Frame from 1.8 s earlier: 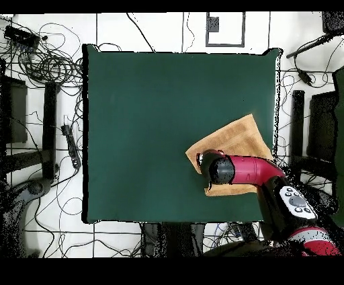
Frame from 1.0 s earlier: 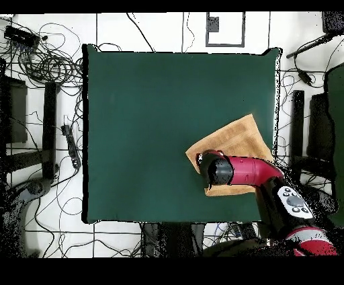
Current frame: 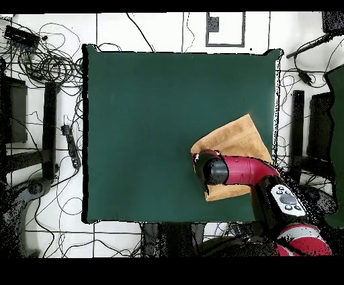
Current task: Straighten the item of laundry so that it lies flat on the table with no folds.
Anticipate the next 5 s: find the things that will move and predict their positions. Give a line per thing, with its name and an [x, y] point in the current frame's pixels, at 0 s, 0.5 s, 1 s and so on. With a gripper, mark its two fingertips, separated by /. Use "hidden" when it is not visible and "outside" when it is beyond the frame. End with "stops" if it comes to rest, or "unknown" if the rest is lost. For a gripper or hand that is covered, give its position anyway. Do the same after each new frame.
gripper: [205, 154]/[205, 154] [205, 154]/[205, 154] [205, 154]/[205, 154] [205, 154]/[205, 154] [205, 154]/[205, 154] [205, 155]/[205, 155] [205, 154]/[205, 154] [205, 154]/[205, 154] [205, 154]/[205, 154] [205, 154]/[207, 155] [204, 154]/[214, 155]

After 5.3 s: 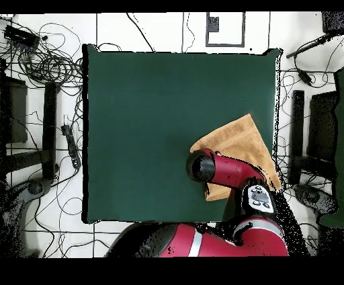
gripper: [204, 154]/[214, 155] [204, 154]/[214, 155] [204, 154]/[214, 155] [204, 154]/[214, 155] [203, 154]/[208, 154] [205, 154]/[205, 154] stops

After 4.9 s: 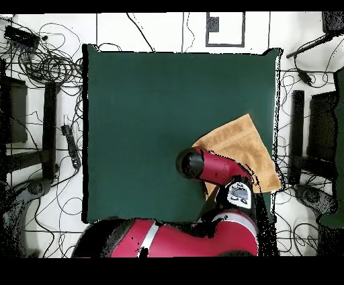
orange towel: [233, 162] [233, 162] [232, 161] [232, 161] [232, 161] [231, 160] [230, 160] [229, 159] [228, 159] [226, 158] [224, 157]
gripper: [205, 154]/[205, 154] [205, 154]/[205, 154] [204, 153]/[204, 153] [204, 152]/[204, 152] [203, 152]/[203, 152] [203, 151]/[203, 151] [203, 150]/[203, 150] [201, 146]/[201, 146] [200, 144]/[200, 144] [200, 143]/[200, 143] [198, 141]/[198, 141]

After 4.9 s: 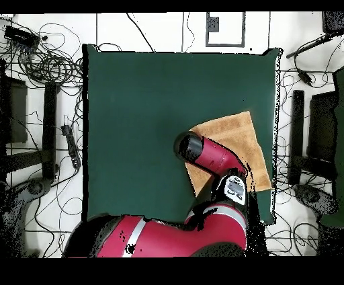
orange towel: [225, 158] [220, 155] [212, 151] [206, 148] [204, 147] [203, 147] [202, 146] [201, 146] [199, 144] [198, 141] [197, 141]
gripper: [199, 142]/[199, 142] [194, 139]/[194, 139] [183, 133]/[183, 133] [178, 130]/[178, 130] [177, 130]/[177, 130] [176, 130]/[176, 130] [176, 130]/[176, 130] [175, 129]/[175, 129] [174, 126]/[174, 126] stops

